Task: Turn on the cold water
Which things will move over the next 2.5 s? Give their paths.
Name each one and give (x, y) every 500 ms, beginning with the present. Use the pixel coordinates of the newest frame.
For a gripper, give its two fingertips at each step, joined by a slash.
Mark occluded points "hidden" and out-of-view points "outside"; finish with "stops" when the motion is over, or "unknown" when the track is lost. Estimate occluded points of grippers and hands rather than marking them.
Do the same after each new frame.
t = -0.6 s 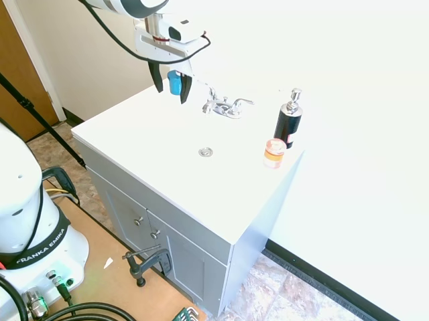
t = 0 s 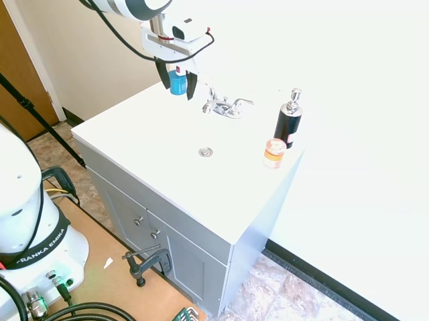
gripper: (195, 87)/(176, 77) (235, 84)/(217, 77) (256, 88)/(238, 83) (267, 93)/(249, 88) (266, 99)/(247, 94) (256, 98)/(237, 92)

